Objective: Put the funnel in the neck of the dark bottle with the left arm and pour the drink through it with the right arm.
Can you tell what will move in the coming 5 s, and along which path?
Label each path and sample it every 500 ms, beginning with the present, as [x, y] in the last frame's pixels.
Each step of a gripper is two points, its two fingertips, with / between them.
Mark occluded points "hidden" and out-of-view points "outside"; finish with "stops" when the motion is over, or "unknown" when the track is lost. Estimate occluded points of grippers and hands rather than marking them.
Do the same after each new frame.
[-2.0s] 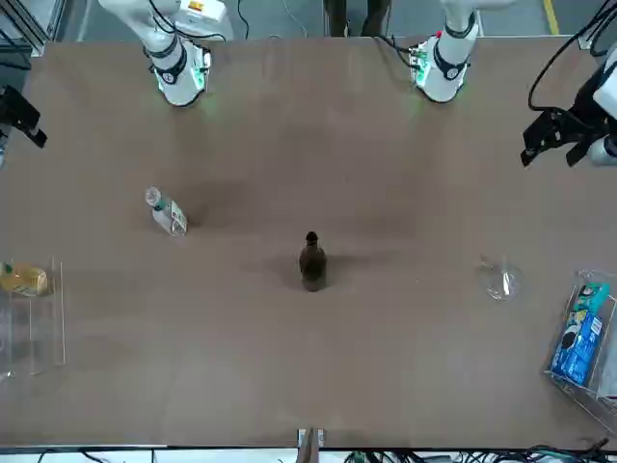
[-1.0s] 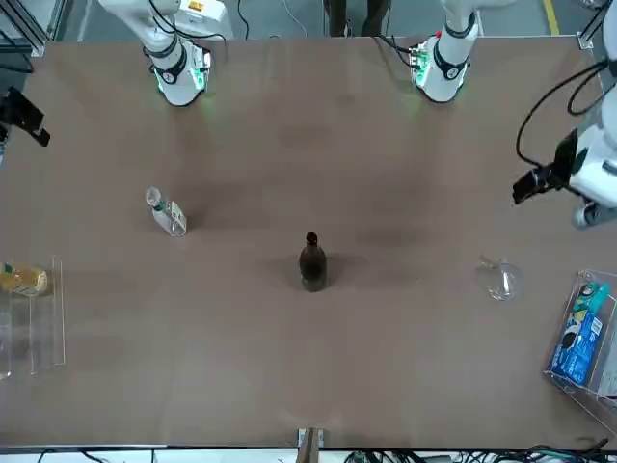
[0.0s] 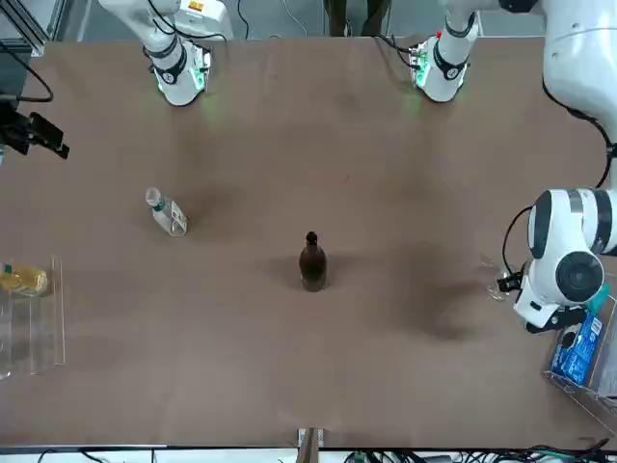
clear plastic funnel: [499, 278] [499, 278] [499, 278] [499, 277] [495, 278] [466, 264] [412, 228] [351, 205] [320, 214] [308, 218] [309, 224]
left gripper: [67, 158]/[25, 153] [70, 155]/[29, 154] [60, 148]/[19, 145] [61, 146]/[22, 152] [57, 147]/[22, 172] [55, 157]/[31, 194] [83, 182]/[71, 222] [114, 200]/[111, 237] [133, 198]/[130, 233] [144, 195]/[142, 230] [153, 196]/[151, 231]
right gripper: [499, 287]/[524, 299] [505, 288]/[522, 298] [504, 284]/[517, 293] [504, 285]/[512, 290] [500, 283]/[508, 288] [476, 262]/[483, 268] [430, 224]/[436, 227] [373, 198]/[378, 201] [340, 224]/[345, 227] [328, 227]/[333, 230] [328, 233]/[333, 236]

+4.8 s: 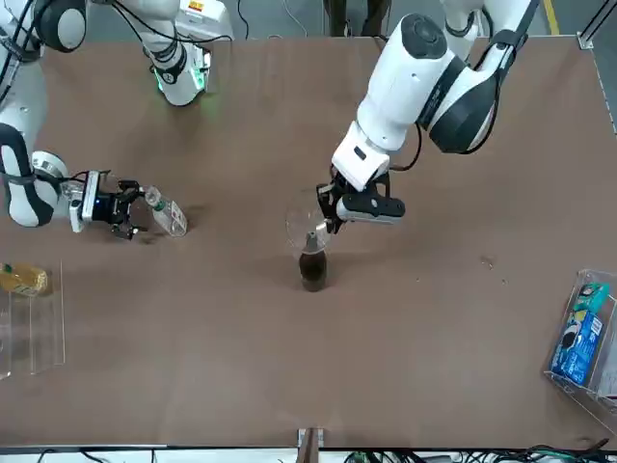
clear drink bottle with label: [168, 213] [168, 213] [168, 213] [168, 213] [168, 213] [168, 214] [167, 215] [159, 217] [144, 215] [145, 215] [165, 204]
left gripper: [149, 194]/[148, 230] [158, 199]/[157, 233] [165, 201]/[164, 235] [170, 203]/[169, 236] [172, 204]/[171, 234] [173, 206]/[173, 229] [174, 208]/[174, 227] [166, 210]/[166, 229] [153, 208]/[152, 228] [153, 204]/[150, 228] [173, 192]/[166, 215]
right gripper: [329, 231]/[334, 233] [328, 237]/[333, 240] [326, 236]/[331, 239] [325, 235]/[329, 238] [325, 234]/[330, 237] [326, 233]/[332, 236] [323, 233]/[338, 237] [314, 225]/[344, 229] [334, 241]/[363, 249] [356, 260]/[381, 269] [362, 260]/[385, 274]

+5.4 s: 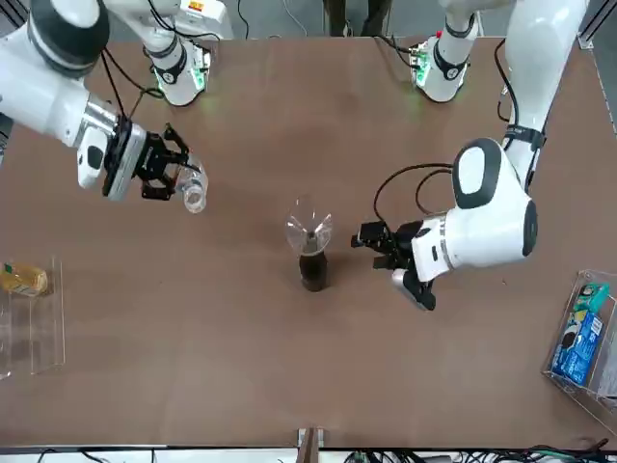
clear drink bottle with label: [192, 182] [208, 162] [232, 139] [242, 126] [256, 120] [269, 130] [277, 141] [286, 147] [300, 144] [306, 145] [309, 148]
left gripper: [200, 170]/[189, 190] [217, 147]/[198, 161] [241, 121]/[221, 134] [253, 108]/[231, 121] [268, 104]/[245, 113] [281, 114]/[257, 121] [289, 126]/[266, 130] [298, 132]/[275, 135] [311, 130]/[288, 132] [317, 134]/[295, 135] [320, 139]/[298, 139]
right gripper: [352, 243]/[374, 266] [347, 236]/[362, 274] [335, 221]/[335, 270] [327, 213]/[325, 264] [319, 207]/[315, 259] [313, 208]/[309, 258] [308, 213]/[305, 258] [305, 220]/[304, 256] [305, 225]/[304, 254] stops

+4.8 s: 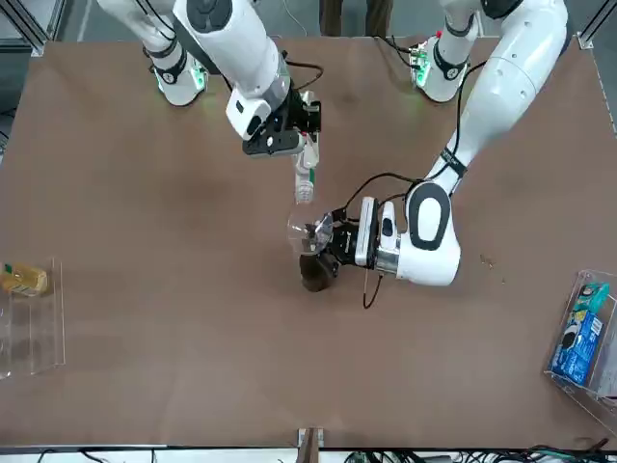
clear drink bottle with label: [308, 148] [310, 148] [314, 145] [316, 145] [314, 148] [310, 153] [298, 163] [257, 192] [207, 217] [150, 229] [105, 230]
left gripper: [318, 138]/[297, 139] [322, 140]/[300, 140] [326, 138]/[304, 137] [327, 138]/[304, 137] [325, 138]/[302, 138] [321, 139]/[298, 141] [309, 145]/[286, 149] [266, 172]/[243, 181] [214, 195]/[193, 208] [155, 208]/[139, 228] [110, 216]/[101, 241]
right gripper: [305, 226]/[304, 254] [305, 226]/[304, 254] [305, 226]/[304, 254] [305, 226]/[304, 254] [305, 225]/[304, 254] [305, 225]/[304, 254] [305, 224]/[304, 255] [308, 218]/[306, 261] [316, 216]/[311, 268] [360, 229]/[354, 274] [429, 243]/[425, 291]

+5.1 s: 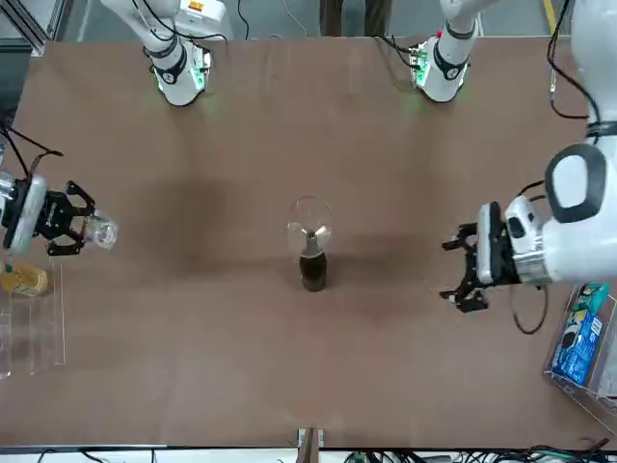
clear drink bottle with label: [96, 231] [110, 232] [143, 227] [151, 222] [159, 217] [164, 214] stops
left gripper: [101, 217]/[94, 243] [118, 221]/[113, 246] [151, 220]/[148, 240] [159, 215]/[157, 235] [167, 210]/[165, 229] [171, 207]/[169, 227] [171, 206]/[169, 229] [169, 204]/[167, 232] [158, 200]/[156, 236] [143, 193]/[140, 230] [118, 183]/[112, 221]
right gripper: [443, 246]/[440, 294] [487, 222]/[503, 274] [512, 195]/[549, 225] [521, 181]/[561, 200] [530, 168]/[573, 176] [537, 163]/[581, 164] [538, 172]/[583, 172] [539, 179]/[584, 178] stops

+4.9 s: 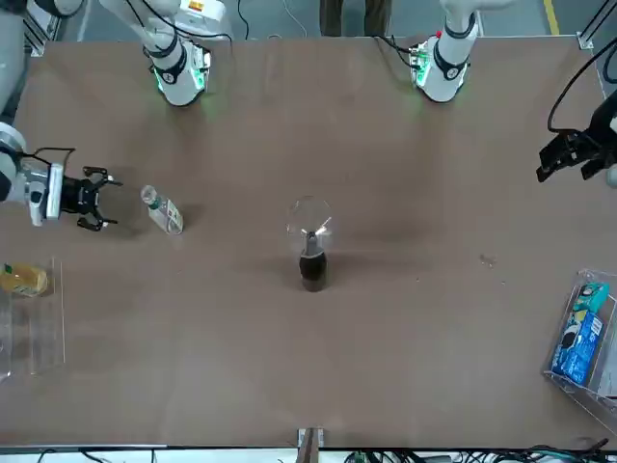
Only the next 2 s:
left gripper: [122, 184]/[118, 222] [99, 177]/[91, 215] [69, 184]/[49, 214] [65, 175]/[32, 184] [56, 162]/[16, 160]

